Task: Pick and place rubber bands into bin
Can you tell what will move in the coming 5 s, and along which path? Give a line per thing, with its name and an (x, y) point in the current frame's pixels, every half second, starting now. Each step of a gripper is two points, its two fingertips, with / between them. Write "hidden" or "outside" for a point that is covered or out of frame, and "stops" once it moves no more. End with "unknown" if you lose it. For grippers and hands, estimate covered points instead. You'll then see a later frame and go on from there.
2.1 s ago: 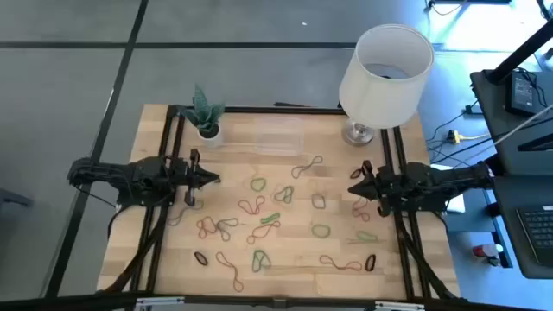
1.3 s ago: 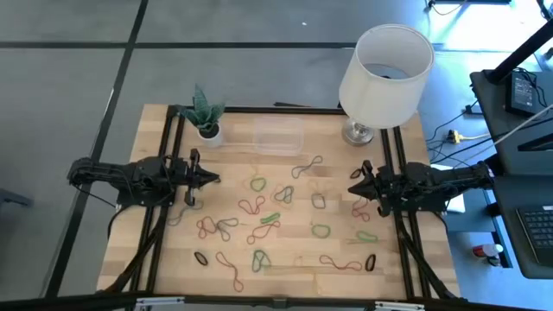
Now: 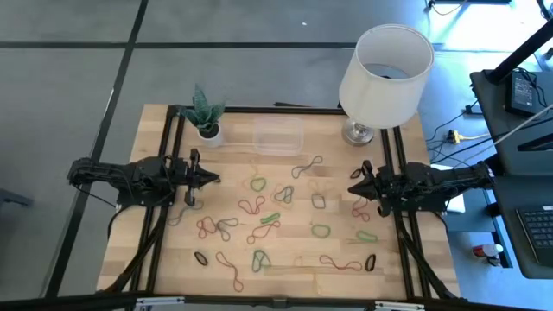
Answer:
robot's right gripper: (348, 192)/(348, 191) (350, 190)/(349, 189) (348, 178)/(348, 178) (331, 177)/(331, 176) (328, 190)/(327, 185) (328, 194)/(324, 187) (329, 196)/(329, 195) (325, 187)/(325, 187) (313, 172)/(313, 172) (282, 124)/(282, 124) (279, 136)/(279, 136)

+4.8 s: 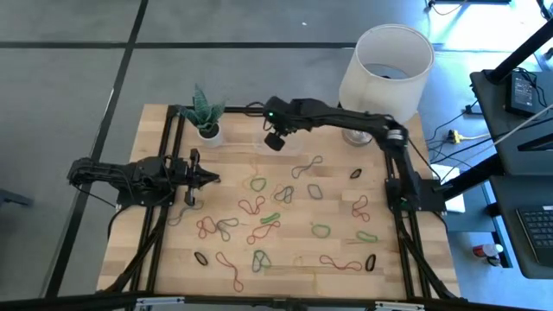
robot's left gripper: (220, 177)/(219, 177) (220, 177)/(219, 177) (220, 177)/(219, 177) (220, 177)/(219, 177) (220, 177)/(219, 177) (219, 176)/(219, 177) (220, 174)/(220, 174) (228, 177)/(228, 177) (222, 186)/(223, 187) (215, 173)/(223, 178) (209, 181)/(220, 184)
robot's right gripper: (278, 128)/(278, 128) (278, 139)/(281, 135) (274, 136)/(281, 130) (273, 136)/(277, 132) (286, 142)/(287, 142) (306, 191)/(307, 191) (325, 200)/(325, 200) (331, 199)/(331, 199) (331, 191)/(331, 191) stops

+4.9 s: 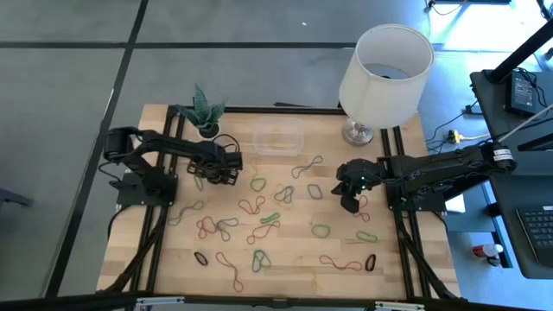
black rubber band: (214, 179) hidden hidden hidden (276, 143) stops
robot's left gripper: (208, 179)/(220, 183) (218, 186)/(218, 186) (248, 172)/(248, 172) (280, 136)/(280, 136) (278, 141)/(280, 142) (277, 134)/(283, 139) (284, 128)/(287, 132) (287, 180)/(287, 180) (258, 186)/(258, 186) (232, 184)/(232, 184) (225, 183)/(225, 183)
robot's right gripper: (332, 194)/(332, 193) (332, 194)/(332, 193) (332, 193)/(332, 193) (331, 190)/(331, 190) (331, 188)/(331, 188) (331, 187)/(331, 186) (331, 187)/(331, 187) (331, 187)/(331, 187) (321, 183)/(321, 183) (298, 187)/(299, 186) (292, 191)/(299, 187)

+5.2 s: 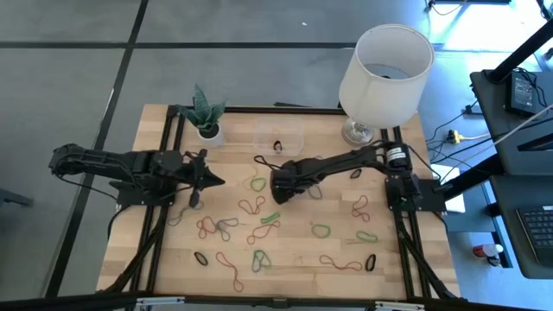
robot's left gripper: (225, 183)/(225, 183) (225, 183)/(225, 183) (225, 183)/(225, 183) (225, 183)/(225, 183) (225, 183)/(225, 183) (225, 183)/(225, 183) (225, 183)/(225, 183) (226, 181)/(226, 181) (237, 183)/(237, 183) (214, 169)/(215, 170) (198, 182)/(207, 183)
robot's right gripper: (289, 192)/(297, 187) (294, 190)/(294, 190) (291, 175)/(291, 175) (285, 149)/(285, 149) (288, 126)/(288, 126) (287, 135)/(289, 134) (285, 133)/(290, 131) (303, 160)/(305, 158) (325, 192)/(326, 191) (336, 192)/(336, 191) (336, 193)/(336, 193)

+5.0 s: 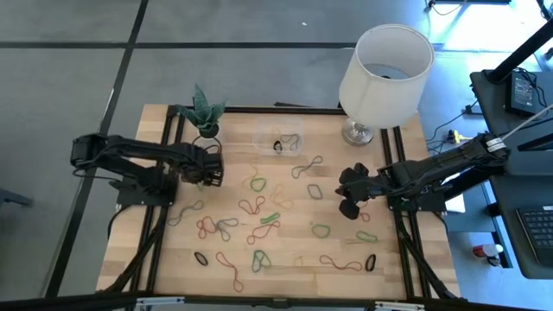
green rubber band: (198, 181) hidden hidden hidden hidden hidden hidden hidden hidden (270, 140) (270, 140)
robot's left gripper: (198, 182)/(207, 183) (197, 187)/(201, 187) (214, 183)/(214, 183) (253, 173)/(254, 173) (274, 151)/(274, 151) (269, 137)/(269, 137) (270, 138)/(270, 138) (265, 135)/(267, 140) (268, 129)/(270, 132) (264, 174)/(264, 174) (251, 191)/(251, 191)
robot's right gripper: (336, 193)/(336, 193) (336, 193)/(336, 193) (335, 193)/(335, 193) (333, 193)/(333, 193) (331, 193)/(331, 193) (330, 189)/(330, 188) (326, 178)/(326, 178) (326, 175)/(327, 174) (327, 175)/(327, 175) (328, 178)/(328, 177) (329, 194)/(329, 194)

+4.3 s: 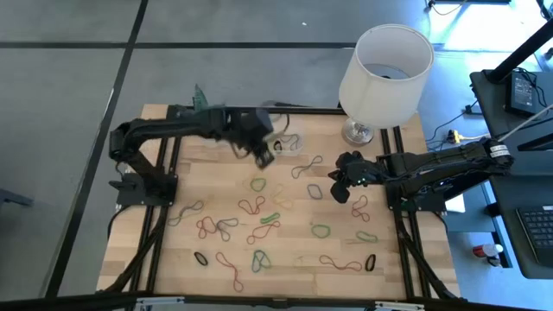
yellow rubber band: (281, 196) hidden hidden hidden hidden hidden hidden hidden hidden hidden (278, 144)
robot's left gripper: (268, 150)/(268, 150) (258, 193)/(258, 193) (234, 187)/(234, 188) (226, 186)/(226, 186) (226, 186)/(226, 186) (226, 186)/(226, 186) (226, 186)/(226, 186) (226, 180)/(226, 180) (226, 174)/(226, 174) stops
robot's right gripper: (328, 176)/(328, 176) (329, 187)/(329, 187) (320, 200)/(320, 200) (288, 201)/(289, 198) (276, 204)/(281, 195) (281, 208)/(281, 207) (282, 191)/(282, 191) (287, 143)/(287, 143) (287, 124)/(287, 124) stops

